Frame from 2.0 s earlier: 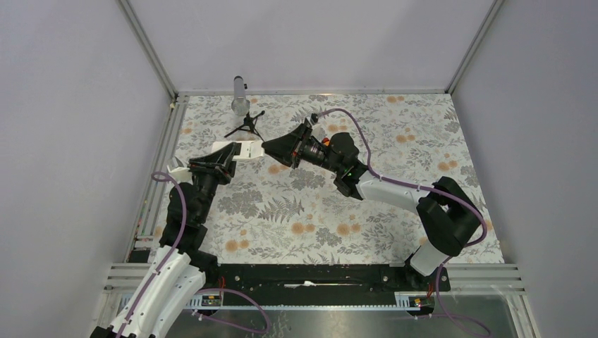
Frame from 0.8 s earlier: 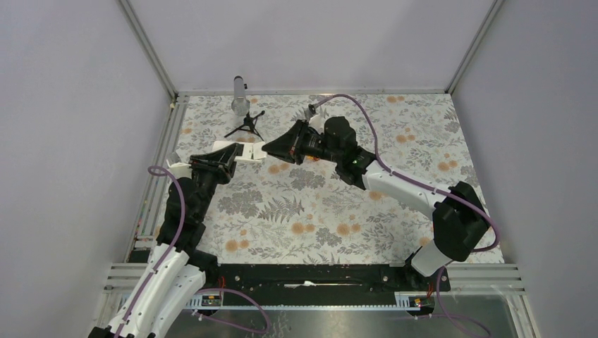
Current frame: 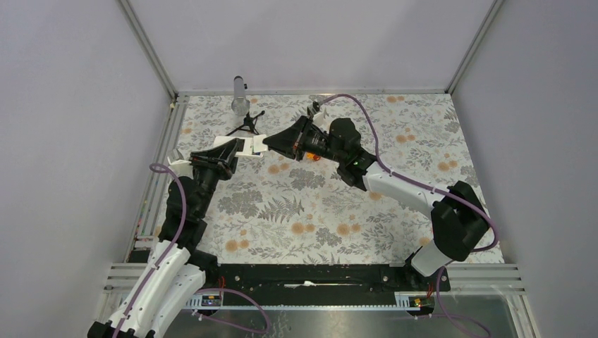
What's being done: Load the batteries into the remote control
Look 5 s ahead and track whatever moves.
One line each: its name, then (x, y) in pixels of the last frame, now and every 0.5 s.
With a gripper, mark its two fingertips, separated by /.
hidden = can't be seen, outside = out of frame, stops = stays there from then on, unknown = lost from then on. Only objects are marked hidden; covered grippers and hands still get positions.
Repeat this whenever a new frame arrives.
robot's right gripper: (264, 140)/(264, 141) (263, 140)/(263, 141) (262, 139)/(262, 140) (261, 140)/(262, 141) (262, 141)/(263, 142) (261, 141)/(262, 142) (261, 141)/(262, 142) (262, 144)/(262, 145) (263, 146)/(266, 148) (267, 147)/(273, 151) (272, 144)/(281, 152)

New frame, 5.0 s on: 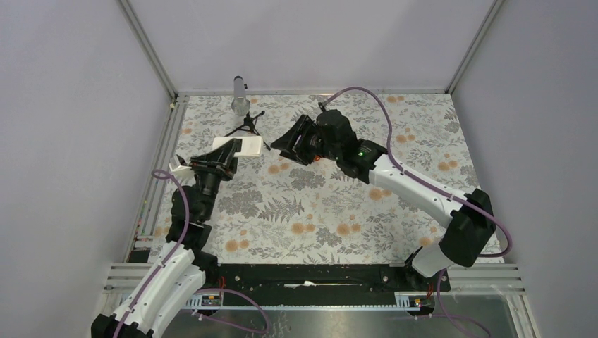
white remote control: (237, 147) (240, 147) (242, 147) (243, 145) (255, 147) (266, 159) (271, 165) (301, 160) hidden hidden (341, 181)
robot's left gripper: (237, 141)/(235, 139) (240, 142)/(238, 140) (242, 141)/(240, 139) (243, 141)/(241, 138) (256, 140)/(256, 137) (271, 154)/(272, 153) (278, 161)/(278, 161) (258, 164)/(270, 163) (224, 176)/(246, 170) (217, 180)/(240, 173) (210, 176)/(234, 167)
robot's right gripper: (272, 144)/(281, 152) (270, 135)/(283, 146) (261, 148)/(267, 153) (261, 147)/(263, 149) (268, 137)/(276, 146) (275, 166)/(283, 160) (277, 188)/(277, 186) (288, 177)/(290, 176) (347, 194)/(351, 193) (348, 194)/(357, 190) (332, 176)/(354, 171)

